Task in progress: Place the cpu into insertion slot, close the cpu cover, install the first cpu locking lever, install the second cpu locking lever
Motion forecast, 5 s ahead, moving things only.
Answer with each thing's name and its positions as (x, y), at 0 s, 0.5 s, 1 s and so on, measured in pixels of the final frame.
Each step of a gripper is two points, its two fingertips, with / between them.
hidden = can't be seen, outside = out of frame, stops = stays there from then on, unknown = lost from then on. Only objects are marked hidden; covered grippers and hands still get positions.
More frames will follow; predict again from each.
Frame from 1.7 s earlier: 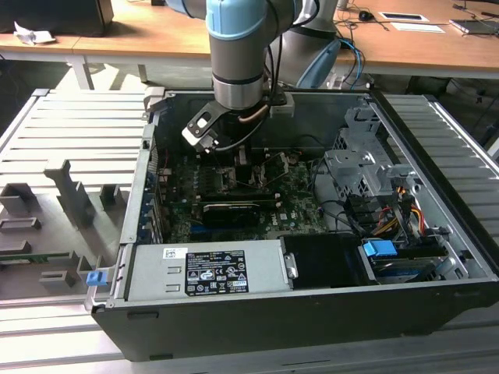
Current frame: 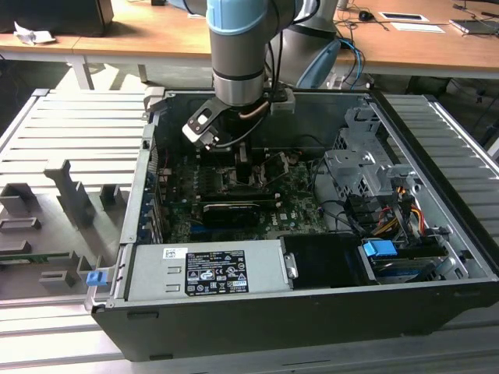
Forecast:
gripper: (243, 187)/(241, 169) (243, 182)/(242, 173) (242, 177)/(242, 177) (243, 177)/(242, 176) (244, 176)/(244, 176) (244, 176)/(244, 176) (244, 174)/(244, 174) (245, 172)/(245, 172) (245, 171)/(245, 170) (245, 169)/(245, 168) (249, 167)/(249, 167)

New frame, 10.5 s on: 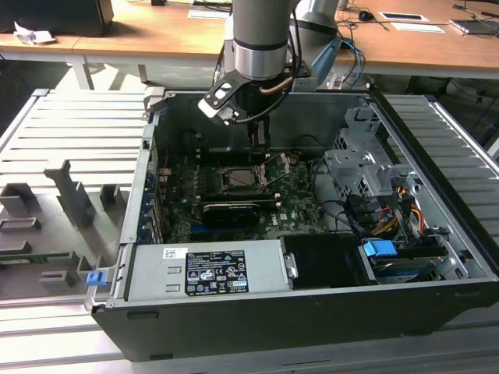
gripper: (256, 162)/(256, 162) (256, 162)/(256, 162) (256, 161)/(256, 161) (256, 161)/(256, 161) (256, 161)/(256, 161) (256, 161)/(256, 160) (257, 160)/(257, 160) (257, 160)/(257, 160) (259, 159)/(259, 158) (265, 159)/(265, 158) (267, 158)/(267, 158)

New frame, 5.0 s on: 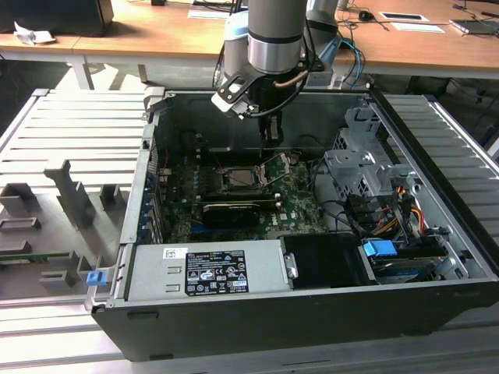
gripper: (267, 158)/(267, 158) (268, 159)/(268, 158) (269, 158)/(269, 158) (272, 158)/(272, 158) (274, 158)/(274, 158) (276, 158)/(276, 158) (278, 158)/(278, 158) (279, 158)/(279, 158) (281, 158)/(281, 158) stops

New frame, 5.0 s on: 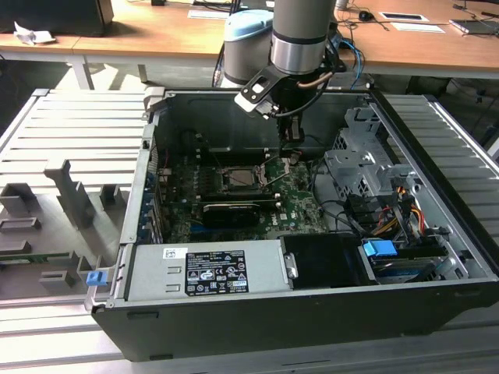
gripper: (284, 158)/(284, 158) (286, 158)/(286, 158) (288, 158)/(288, 158) (291, 158)/(291, 158) (293, 158)/(293, 158) (295, 158)/(295, 158) (298, 158)/(297, 158) (300, 158)/(300, 158) (302, 158)/(302, 158) (302, 160)/(302, 160) (301, 163)/(301, 163)

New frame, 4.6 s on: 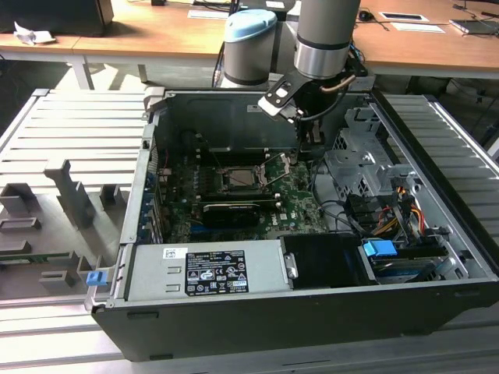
metal CPU socket cover: (274, 169) (274, 169) (273, 168) (271, 167) (269, 166) (268, 166) (267, 166) stops
gripper: (302, 161)/(302, 161) (301, 164)/(301, 164) (295, 166)/(295, 166) (288, 166)/(288, 166) (282, 167)/(282, 166) (282, 167)/(282, 166) (280, 167)/(280, 166) (278, 167)/(278, 166) (276, 167)/(276, 167) stops

